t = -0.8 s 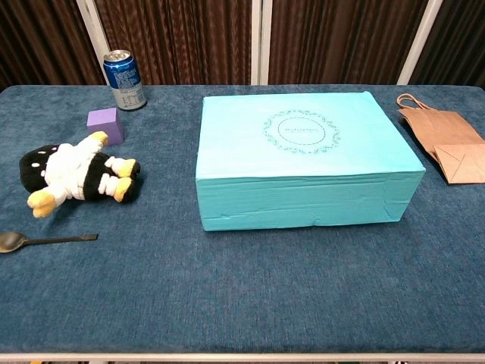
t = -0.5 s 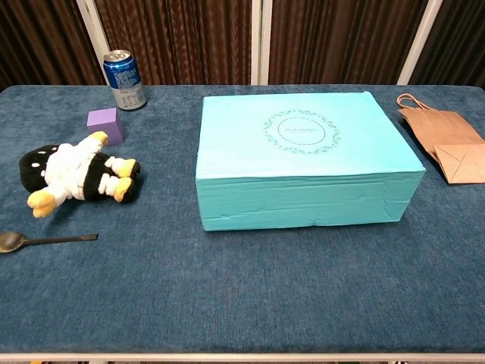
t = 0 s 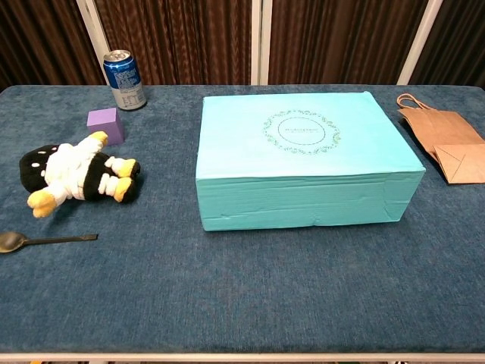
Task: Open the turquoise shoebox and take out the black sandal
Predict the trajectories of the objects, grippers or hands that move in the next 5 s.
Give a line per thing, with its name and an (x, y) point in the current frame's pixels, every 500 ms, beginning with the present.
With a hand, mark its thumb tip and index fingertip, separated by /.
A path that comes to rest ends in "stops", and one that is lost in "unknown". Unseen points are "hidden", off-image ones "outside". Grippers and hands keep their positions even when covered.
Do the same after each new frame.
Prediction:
turquoise shoebox: (302, 160) (302, 160) (294, 161) (259, 163) (257, 162) (248, 157) (247, 140) (260, 115) (271, 115) (273, 119) (267, 136)
five-fingered robot hand: outside outside (403, 153)/(349, 84) (361, 181)/(307, 110) (359, 184)/(305, 121) (340, 168)/(304, 132) (340, 141)/(326, 101) (362, 94)/(366, 67) (368, 66)/(379, 52) (403, 92)/(411, 53) (449, 108)/(442, 71)

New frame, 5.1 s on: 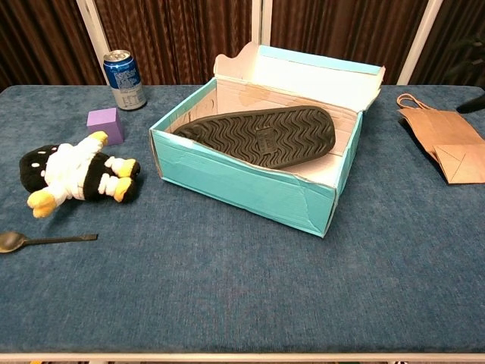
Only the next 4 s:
black sandal: (258, 137) (258, 137) (255, 137) (258, 118) (255, 58) (213, 72) (169, 172) (182, 222) (196, 235)
five-fingered robot hand: (458, 110)/(447, 74) (336, 105)/(307, 59) (286, 146)/(251, 102) (265, 116)/(243, 89) (253, 47)/(234, 19) (226, 54)/(204, 19) (186, 158)/(165, 117) (194, 207)/(173, 178) (234, 194)/(183, 105)

